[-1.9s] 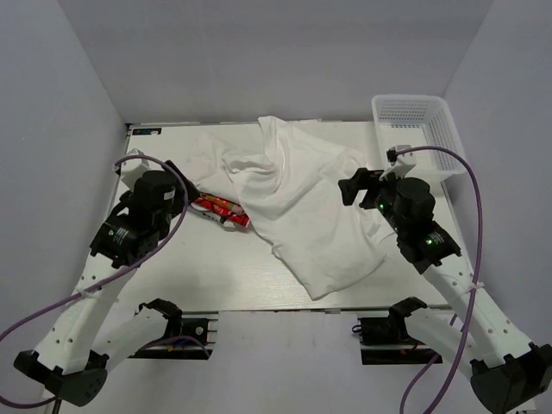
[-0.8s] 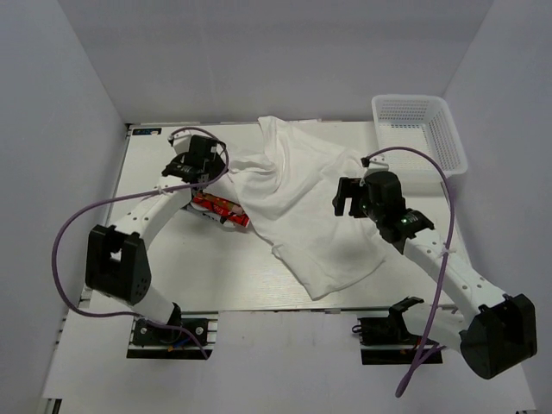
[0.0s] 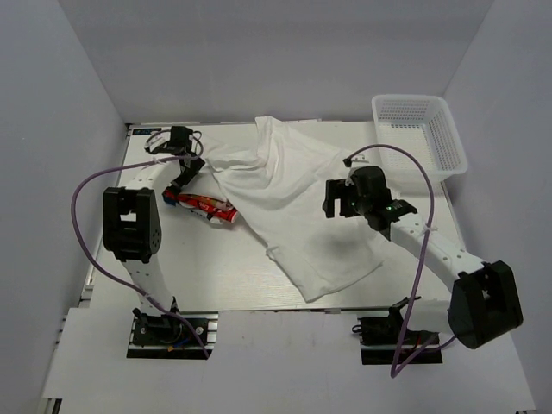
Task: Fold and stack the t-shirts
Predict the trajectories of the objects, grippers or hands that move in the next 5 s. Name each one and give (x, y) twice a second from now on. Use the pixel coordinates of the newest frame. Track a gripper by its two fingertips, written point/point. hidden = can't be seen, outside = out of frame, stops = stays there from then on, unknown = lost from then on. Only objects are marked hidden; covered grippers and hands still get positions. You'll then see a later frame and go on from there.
white printed t-shirt: (305, 205) (299, 204) (298, 204) (310, 207) (345, 228) (349, 230) stops
stack of folded t-shirts: (204, 179) (193, 177) (192, 177) (192, 177) (199, 178) (199, 176) (194, 165) (184, 148) (177, 139) stops
robot's left gripper: (177, 192)/(194, 171) (159, 186)/(176, 165) (144, 163)/(164, 137) (145, 167)/(166, 143) (171, 189)/(196, 173) (199, 217)/(223, 204) (211, 207)/(231, 196) (204, 181)/(222, 169) (189, 168)/(207, 151) (237, 213)/(256, 200) (269, 218)/(285, 218)
robot's right gripper: (324, 206)/(349, 202) (284, 205)/(305, 194) (266, 203)/(284, 190) (293, 205)/(293, 205) (331, 229)/(357, 229) (320, 211)/(347, 209) (327, 214)/(354, 212) (334, 219)/(362, 217) (335, 220)/(363, 218) (339, 216)/(366, 220) (347, 213)/(375, 220)

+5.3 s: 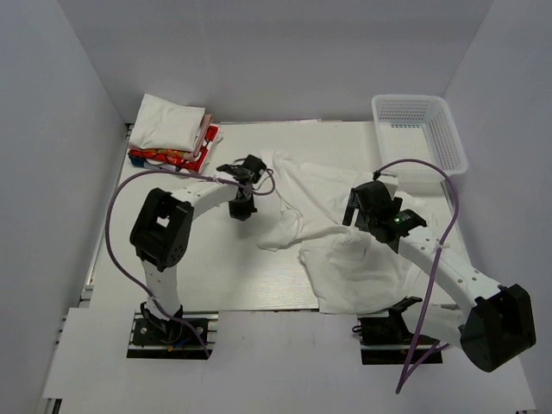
white printed t-shirt: (349, 230) (349, 230) (349, 230) (342, 232) (294, 238) (283, 238) (283, 236) (281, 233) (271, 189) (266, 164) (273, 206)
robot's left gripper: (242, 218)/(242, 218) (223, 208)/(250, 202) (281, 209)/(305, 213) (265, 211)/(265, 211) (179, 248)/(207, 237) (177, 211)/(201, 201) (173, 198)/(195, 188) (188, 189)/(188, 189) (149, 126)/(149, 126) (87, 138)/(87, 138) (156, 104)/(156, 104)
robot's right gripper: (351, 216)/(379, 222) (347, 223)/(375, 226) (354, 222)/(383, 227) (357, 227)/(385, 232) (339, 223)/(366, 225) (326, 181)/(352, 182) (326, 163)/(350, 162) (336, 174)/(336, 174) (371, 108)/(371, 108) (521, 84)/(521, 84) (417, 57)/(417, 57)

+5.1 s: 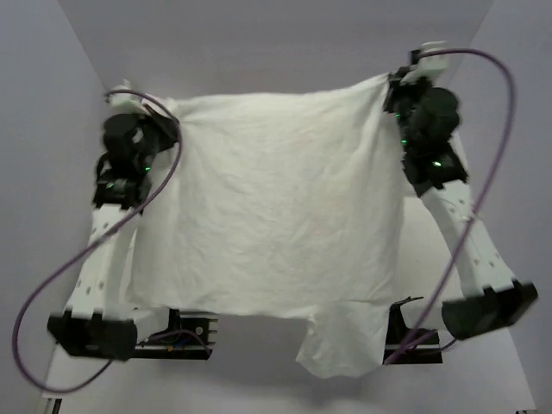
white printed t-shirt: (274, 212) (286, 231) (287, 233) (287, 232) (290, 221) (293, 215) (293, 215) (293, 215) (293, 215) (293, 215) (293, 204)
robot's left gripper: (174, 120)/(175, 120) (183, 186)/(208, 173) (182, 185)/(207, 172) (204, 206)/(228, 195) (216, 192)/(239, 182) (208, 201)/(232, 190) (178, 281)/(200, 260) (179, 286)/(195, 264) (186, 264)/(186, 264) (190, 258)/(190, 258) (191, 240)/(191, 240)
robot's right gripper: (395, 74)/(395, 74) (337, 153)/(362, 150) (338, 156)/(364, 156) (344, 203)/(369, 207) (337, 168)/(361, 170) (330, 164)/(353, 159) (327, 199)/(352, 196) (339, 240)/(365, 239) (323, 293)/(347, 288) (334, 303)/(334, 303) (336, 261)/(336, 261)

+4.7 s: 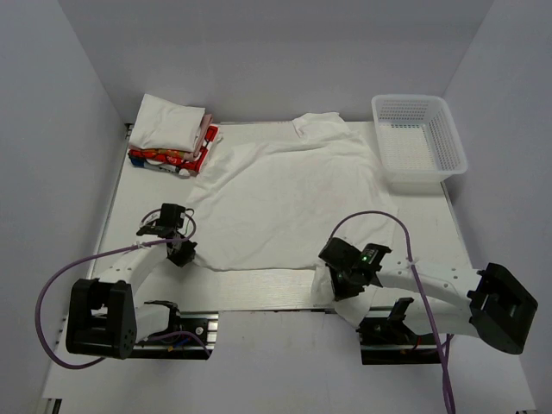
white printed t-shirt: (293, 215) (292, 198) (292, 187) (292, 183) (292, 183) (292, 183) (292, 183) (292, 183) (295, 195) (291, 229) (289, 243)
robot's left gripper: (191, 258)/(191, 258) (192, 228)/(192, 228) (191, 192)/(191, 192) (187, 190)/(203, 169) (194, 202)/(213, 183) (201, 213)/(222, 195) (199, 216)/(220, 199) (199, 216)/(220, 199) (196, 226)/(217, 208) (188, 290)/(209, 267) (176, 232)/(195, 209)
robot's right gripper: (337, 297)/(337, 297) (341, 240)/(341, 240) (347, 177)/(347, 177) (329, 157)/(350, 152) (334, 194)/(355, 191) (343, 191)/(343, 191) (346, 153)/(363, 152) (331, 182)/(356, 180) (339, 220)/(364, 223) (344, 261)/(369, 269) (315, 248)/(337, 250)

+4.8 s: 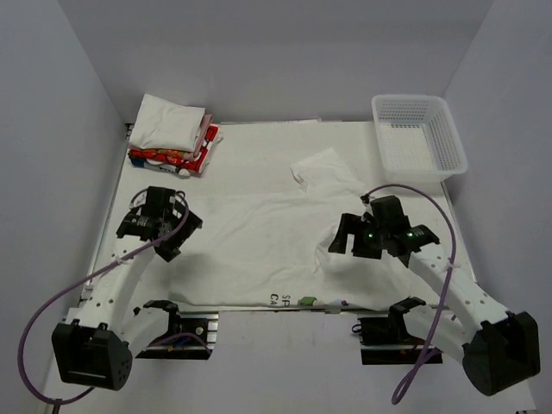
robot's left gripper: (179, 251)/(199, 227) (169, 224)/(188, 203) (162, 218)/(179, 199) (171, 208)/(182, 196) (170, 203)/(183, 190) (175, 200)/(187, 188) (179, 204)/(180, 202) (183, 195)/(183, 195) (181, 175)/(181, 175) (182, 184)/(182, 184) (177, 186)/(177, 186)
robot's right gripper: (329, 249)/(353, 253) (295, 212)/(317, 214) (309, 154)/(333, 156) (323, 157)/(346, 155) (319, 152)/(341, 149) (318, 153)/(340, 150) (320, 154)/(342, 151) (319, 153)/(342, 150) (324, 153)/(324, 153) (337, 148)/(337, 148) (358, 180)/(358, 180)

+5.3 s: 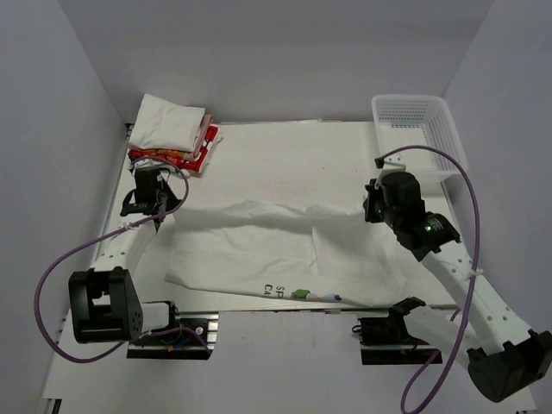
white printed t-shirt: (287, 253) (286, 260) (286, 260) (286, 258) (287, 245) (271, 227) (270, 225) (271, 223) (294, 212) stops
robot's left gripper: (173, 201)/(173, 201) (166, 225)/(166, 224) (152, 234)/(168, 210) (186, 227)/(206, 207) (203, 255)/(227, 240) (213, 305)/(240, 292) (227, 268)/(256, 268) (241, 285)/(268, 292) (307, 273)/(332, 280) (283, 265)/(310, 276) (246, 296)/(274, 298)
robot's right gripper: (366, 203)/(366, 203) (377, 253)/(379, 253) (352, 265)/(378, 273) (341, 254)/(367, 261) (327, 222)/(353, 226) (296, 158)/(318, 156) (296, 157)/(320, 157) (291, 174)/(314, 176) (285, 151)/(306, 150) (301, 144)/(325, 142) (320, 251)/(342, 252)

